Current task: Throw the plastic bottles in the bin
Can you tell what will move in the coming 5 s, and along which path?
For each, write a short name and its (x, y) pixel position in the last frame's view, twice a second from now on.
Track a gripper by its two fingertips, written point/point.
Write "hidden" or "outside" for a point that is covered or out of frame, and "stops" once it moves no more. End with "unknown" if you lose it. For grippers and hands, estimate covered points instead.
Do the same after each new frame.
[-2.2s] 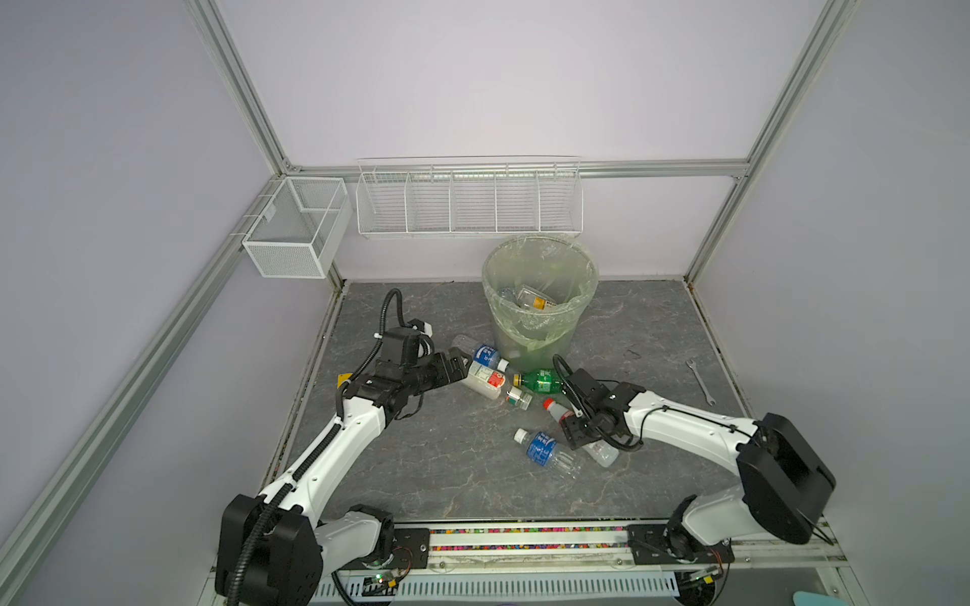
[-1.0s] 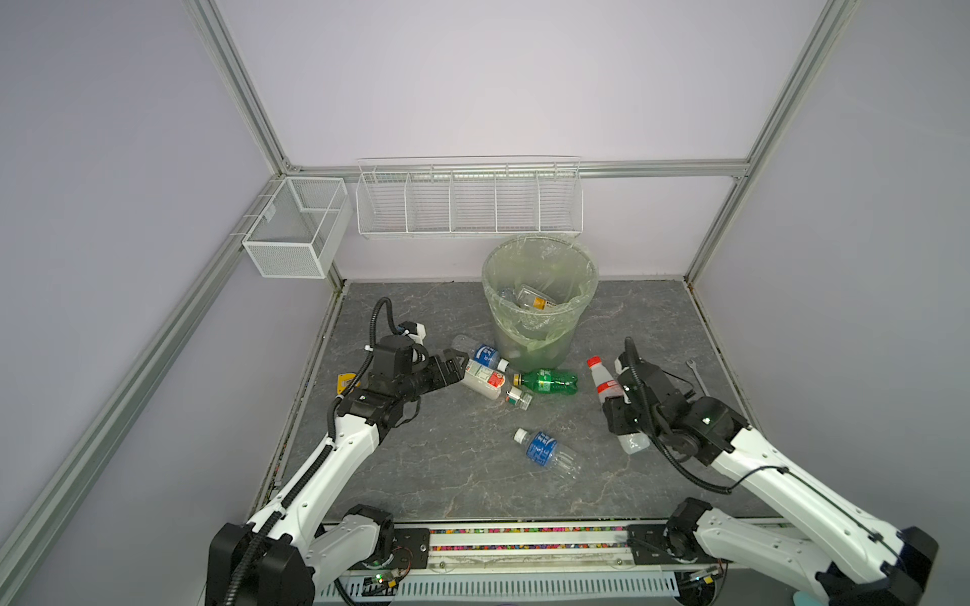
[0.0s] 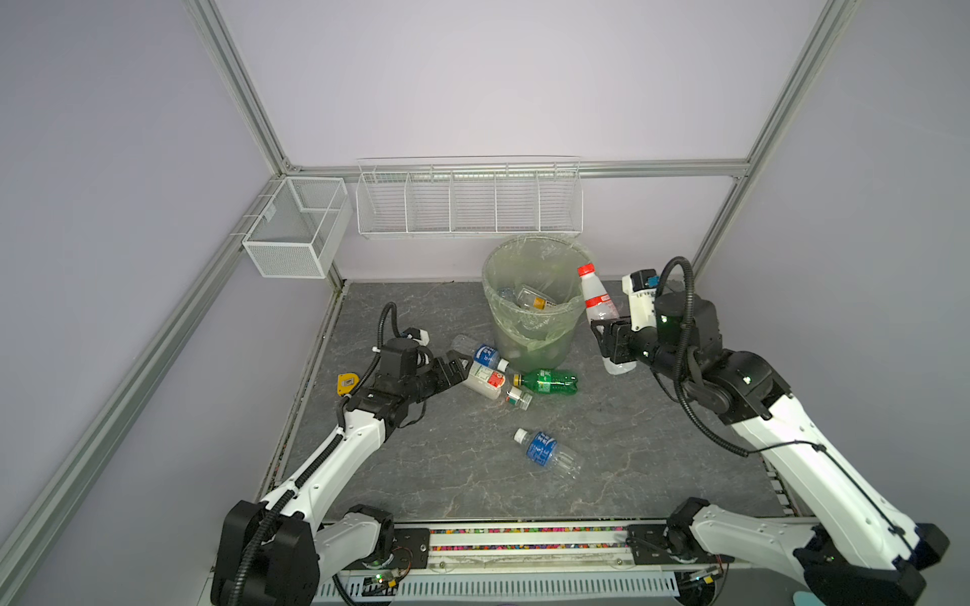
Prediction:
clear bottle with red cap: (606, 321) (621, 338) (576, 274) (535, 292) (554, 295) (568, 297) stops
robot's left gripper: (443, 376)/(471, 361) (441, 378)/(470, 364) (440, 379)/(470, 364) (435, 374)/(466, 360) (438, 376)/(467, 361) (452, 382)/(480, 368) (464, 390)/(494, 377) (476, 410)/(507, 394) (479, 427)/(510, 405) (498, 434)/(529, 411) (526, 448)/(558, 426)
robot's right gripper: (592, 324)/(617, 320) (608, 340)/(633, 336) (559, 268)/(588, 262) (545, 269)/(580, 262) (563, 299)/(598, 293) (586, 332)/(621, 328) (599, 356)/(635, 355) (615, 374)/(652, 374) (623, 385)/(661, 386) (627, 390)/(665, 393) (631, 389)/(669, 393)

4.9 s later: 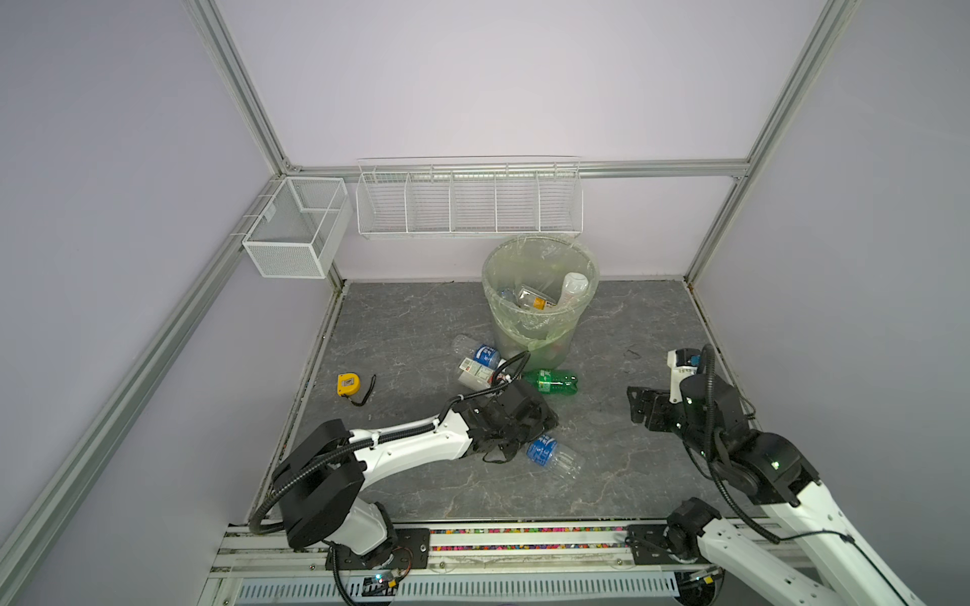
clear bottle with blue label: (550, 453) (553, 454) (550, 450) (546, 444) (528, 429) (483, 398) (447, 363) (442, 338) (452, 327) (462, 316) (515, 271)
robot's left gripper: (524, 441)/(556, 418) (528, 455)/(561, 432) (538, 467)/(571, 447) (543, 456)/(563, 440) (520, 426)/(540, 412) (474, 398)/(494, 387) (429, 366)/(449, 353) (429, 323)/(448, 312) (449, 312)/(467, 302) (450, 323)/(467, 313) (498, 251)/(530, 234)
robot's right gripper: (629, 389)/(667, 393) (633, 385)/(672, 391) (637, 384)/(676, 390) (639, 383)/(679, 389) (637, 382)/(677, 389) (614, 374)/(652, 378) (598, 370)/(634, 373) stops

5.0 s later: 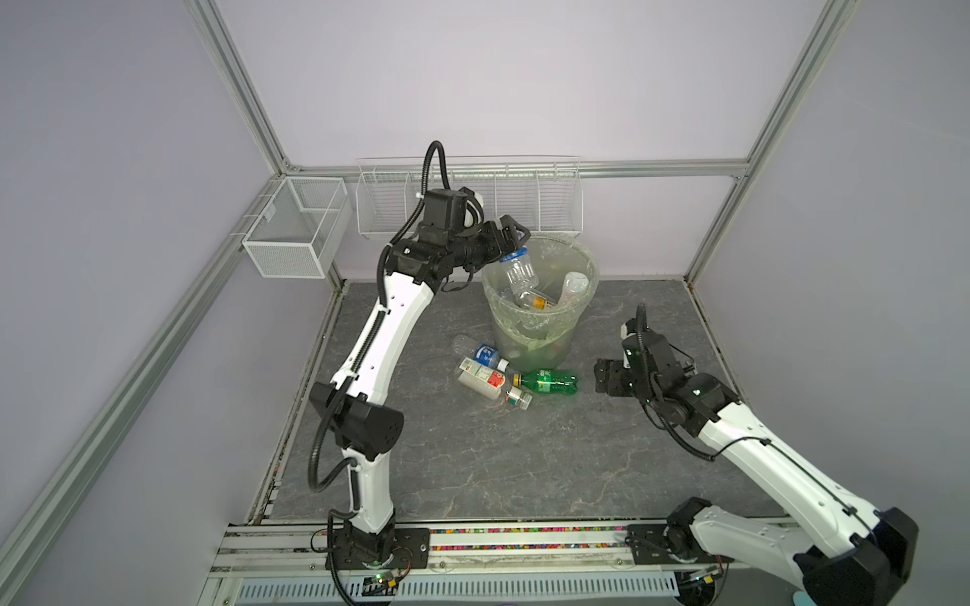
clear bottle with blue label: (518, 268) (546, 274) stops
robot's left gripper: (499, 252)/(531, 235) (496, 247)/(530, 231) (471, 290)/(504, 277) (442, 311)/(476, 298) (429, 324)/(460, 310) (430, 359)/(461, 343) (424, 368)/(455, 351) stops
robot's right gripper: (596, 368)/(632, 369) (601, 368)/(639, 369) (590, 373)/(626, 370) (579, 373)/(614, 368) (572, 376)/(604, 367) (554, 384)/(582, 371) (546, 392)/(570, 374) (541, 392)/(564, 372) (536, 397)/(558, 377) (531, 417)/(555, 393) (540, 416)/(559, 400)

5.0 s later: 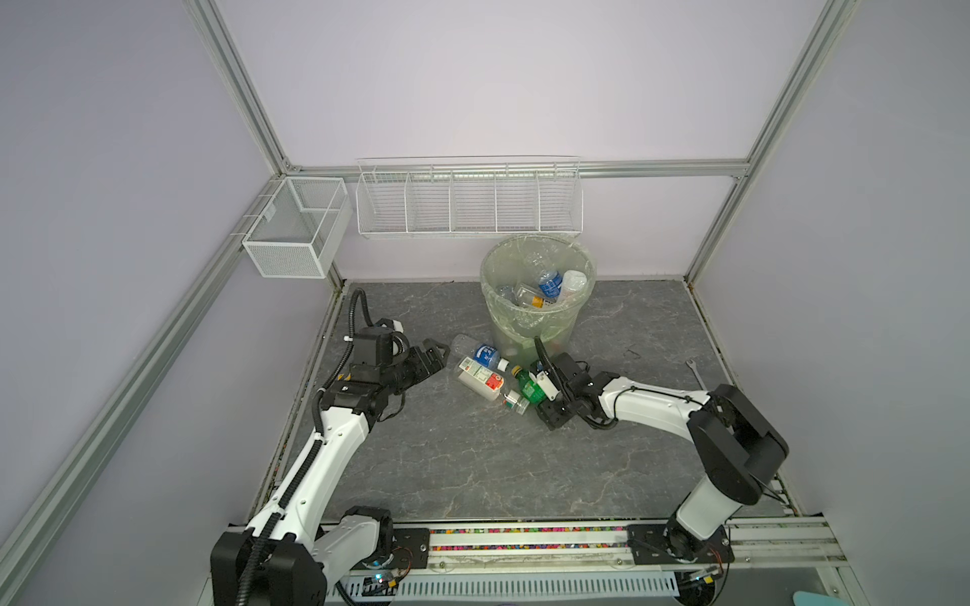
green bottle with yellow cap: (535, 391) (548, 384) (567, 376) (587, 359) (587, 327) (566, 310) (545, 292) (529, 296) stops
robot's left gripper: (418, 369)/(448, 349) (417, 367)/(446, 348) (411, 376)/(440, 354) (412, 376)/(442, 355) (407, 380)/(438, 358) (407, 381)/(438, 359) (408, 381)/(439, 359) (409, 372)/(440, 351) (413, 375)/(442, 353) (424, 381)/(452, 358) (428, 388)/(455, 362)
robot's right gripper: (540, 416)/(559, 400) (550, 415)/(568, 402) (565, 404)/(586, 392) (582, 390)/(604, 379) (578, 357)/(601, 346) (578, 375)/(601, 365) (559, 322)/(584, 313) (542, 290)/(578, 278) (570, 313)/(607, 301) (584, 347)/(620, 337) (591, 372)/(627, 362)

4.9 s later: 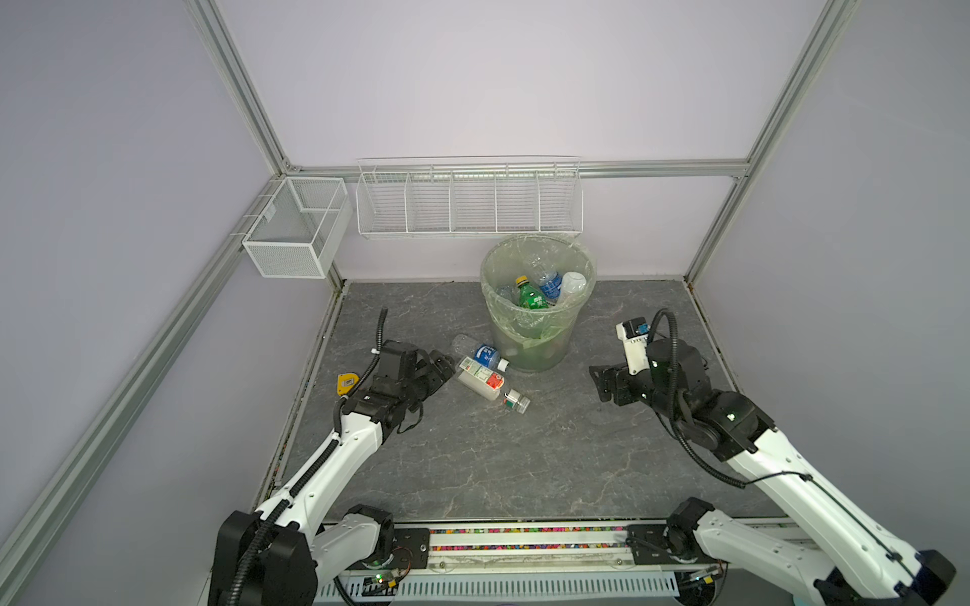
bottle with white and red label: (491, 385) (491, 385) (491, 385) (491, 385) (485, 392) (473, 402) (467, 398) (461, 382) (459, 351) (462, 314) (461, 338)
robot's left gripper: (426, 387)/(452, 361) (445, 394)/(473, 370) (464, 387)/(493, 364) (465, 389)/(495, 368) (465, 393)/(492, 376) (459, 399)/(478, 387) (453, 391)/(472, 378) (446, 373)/(466, 360) (443, 335)/(464, 323) (451, 296)/(474, 287) (452, 324)/(475, 317)

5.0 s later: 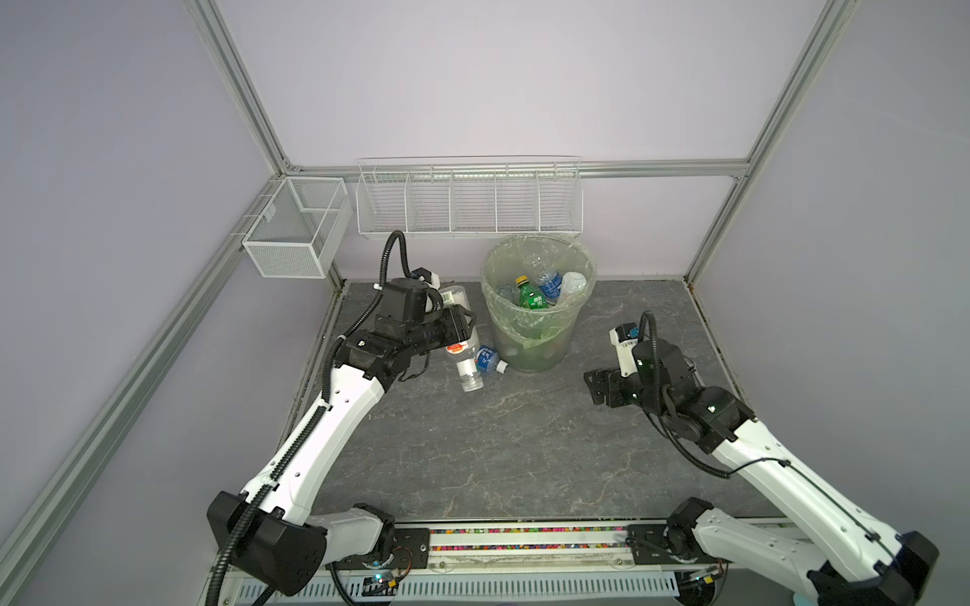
bottle with white and red label: (461, 338) (493, 277) (501, 279) (509, 280) stops
robot's left gripper: (452, 324)/(475, 317) (486, 261)/(508, 252) (511, 253)/(542, 235) (487, 240)/(522, 224) (440, 297)/(474, 280) (407, 331)/(436, 310) (392, 359)/(420, 335) (375, 379)/(405, 353) stops
robot's right gripper: (585, 376)/(620, 369) (588, 374)/(623, 368) (594, 372)/(629, 366) (591, 374)/(626, 368) (570, 386)/(602, 376) (531, 395)/(561, 378) (494, 395)/(521, 374) (472, 389)/(498, 368) (462, 382)/(486, 361) (462, 367)/(486, 347) (465, 380)/(491, 359)

